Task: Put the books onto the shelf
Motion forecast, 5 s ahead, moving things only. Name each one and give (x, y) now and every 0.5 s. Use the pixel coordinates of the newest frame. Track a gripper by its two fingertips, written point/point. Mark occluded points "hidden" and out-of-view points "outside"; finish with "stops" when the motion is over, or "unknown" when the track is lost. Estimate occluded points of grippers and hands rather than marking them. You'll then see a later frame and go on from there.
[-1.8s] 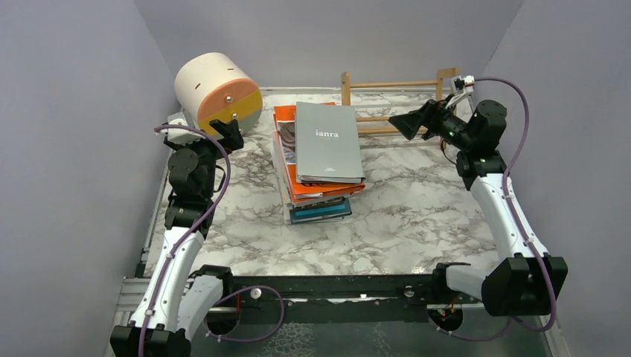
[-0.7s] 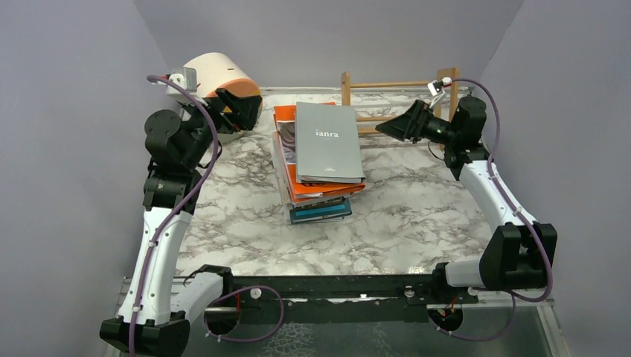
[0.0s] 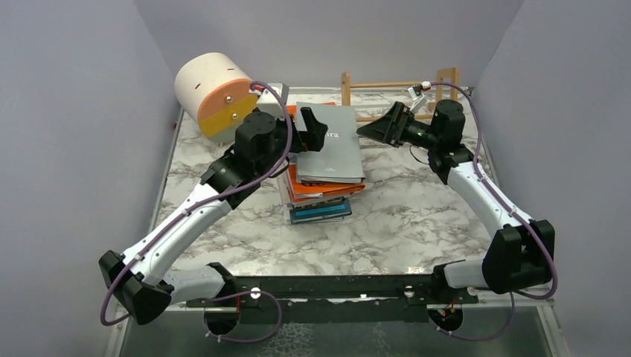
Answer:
grey ianra book: (328, 143) (328, 143) (341, 145) (353, 146) (360, 139) (384, 86) (392, 62) (371, 69) (361, 81) (357, 91) (360, 91)
robot's left gripper: (292, 123)/(324, 124) (291, 124)/(326, 124) (308, 129)/(342, 131) (321, 127)/(354, 129) (336, 110)/(369, 114) (289, 74)/(328, 75) (264, 106)/(302, 105) (265, 109)/(302, 108) (258, 108)/(295, 106) (253, 112)/(289, 109) (253, 112)/(289, 109)
robot's right gripper: (358, 130)/(368, 134) (356, 131)/(365, 135) (354, 139)/(359, 145) (355, 145)/(356, 149) (358, 143)/(358, 144) (378, 103)/(378, 103) (388, 60)/(390, 60) (370, 67)/(372, 67) (358, 96)/(360, 96) stops

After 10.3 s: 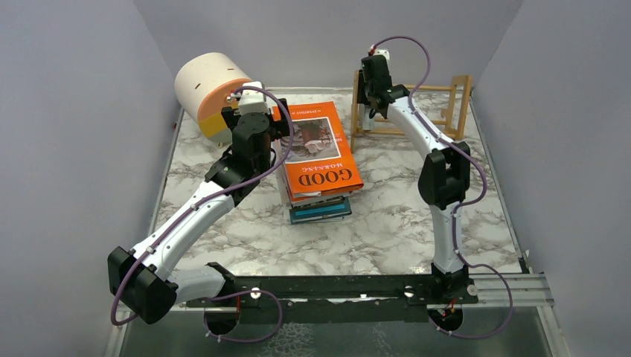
orange Good Morning book: (318, 150) (318, 150) (318, 150) (318, 150) (318, 150) (320, 150) (325, 149) (331, 149) (337, 148) (344, 141) (356, 124)
robot's left gripper: (247, 115)/(282, 110) (246, 115)/(282, 110) (245, 115)/(281, 109) (244, 120)/(279, 114) (254, 124)/(288, 120) (267, 130)/(299, 127) (281, 131)/(313, 129) (292, 130)/(323, 130) (302, 127)/(333, 126) (320, 116)/(351, 116) (330, 96)/(362, 98)
robot's right gripper: (363, 96)/(375, 97) (361, 97)/(376, 99) (363, 89)/(381, 91) (373, 87)/(404, 90) (356, 120)/(379, 120) (346, 135)/(364, 136) (343, 140)/(358, 141) (339, 147)/(353, 149) (339, 148)/(349, 151) (348, 142)/(355, 143) (357, 131)/(361, 132)

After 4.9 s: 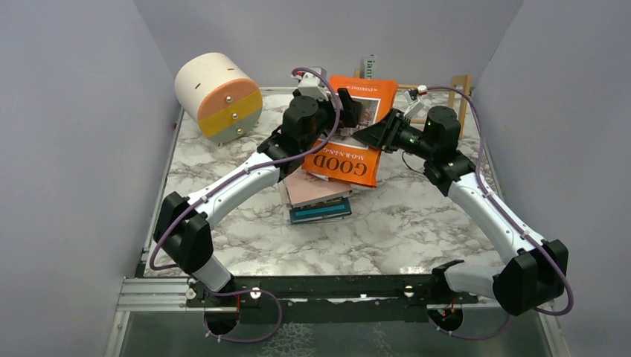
orange Good Morning book: (350, 131) (382, 94) (413, 63) (407, 78) (395, 82) (385, 83) (380, 84) stops
robot's left gripper: (329, 102)/(360, 103) (284, 76)/(320, 72) (256, 103)/(292, 97) (258, 116)/(293, 111) (256, 118)/(290, 114) (255, 121)/(289, 116) (254, 121)/(288, 116) (253, 122)/(287, 117) (249, 125)/(284, 120) (253, 133)/(287, 128) (266, 144)/(298, 140)
robot's right gripper: (354, 134)/(359, 135) (381, 103)/(383, 103) (413, 66)/(415, 67) (409, 81)/(411, 81) (394, 90)/(396, 90) (384, 88)/(386, 88) (377, 85)/(379, 85) (370, 85)/(384, 86) (376, 80)/(392, 82) (378, 92)/(395, 94) (360, 134)/(373, 134)

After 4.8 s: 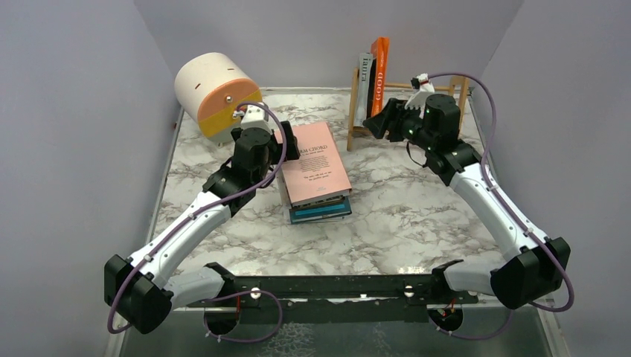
pink Warm Chord book: (314, 164) (317, 165) (322, 165) (327, 164) (334, 161) (344, 147) (358, 126) (383, 96) (425, 61) (416, 77) (405, 88)
robot's left gripper: (263, 142)/(295, 138) (282, 147)/(313, 146) (287, 147)/(318, 146) (296, 146)/(327, 145) (310, 141)/(340, 141) (319, 133)/(349, 132) (319, 106)/(352, 107) (252, 104)/(289, 98) (264, 122)/(299, 119) (268, 124)/(302, 122) (270, 126)/(304, 124)
robot's right gripper: (365, 122)/(379, 122) (350, 156)/(361, 157) (341, 164)/(351, 167) (337, 166)/(344, 170) (337, 167)/(343, 171) (340, 164)/(344, 167) (351, 150)/(355, 151) (375, 110)/(384, 109) (413, 68)/(427, 71) (413, 84)/(426, 86) (395, 104)/(407, 103)

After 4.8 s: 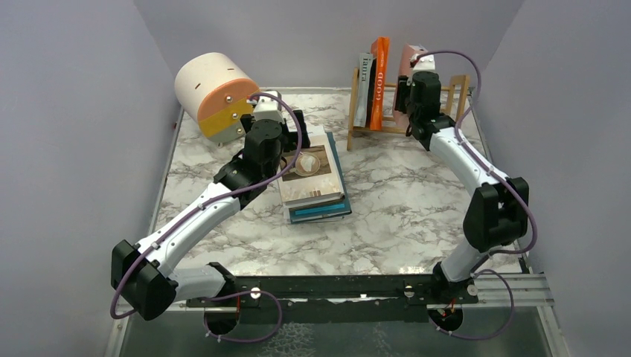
pink Warm Chord book: (408, 87) (400, 90) (393, 92) stops
white book with coffee cup photo: (309, 167) (309, 167) (309, 167) (309, 167) (309, 167) (309, 167) (309, 167) (309, 167) (309, 167) (313, 167) (321, 167)
robot's left gripper: (270, 126)/(304, 124) (270, 127)/(304, 125) (269, 129)/(302, 127) (268, 129)/(301, 127) (265, 130)/(299, 127) (265, 131)/(298, 128) (265, 131)/(299, 128) (263, 136)/(296, 133) (266, 148)/(298, 145) (282, 149)/(312, 147) (295, 149)/(325, 149)
robot's right gripper: (401, 95)/(414, 95) (388, 103)/(399, 102) (383, 97)/(394, 97) (383, 98)/(394, 98) (384, 101)/(396, 100) (384, 104)/(396, 104) (383, 98)/(401, 99) (393, 96)/(412, 97) (348, 155)/(361, 153) (335, 166)/(351, 165) (334, 171)/(348, 172)

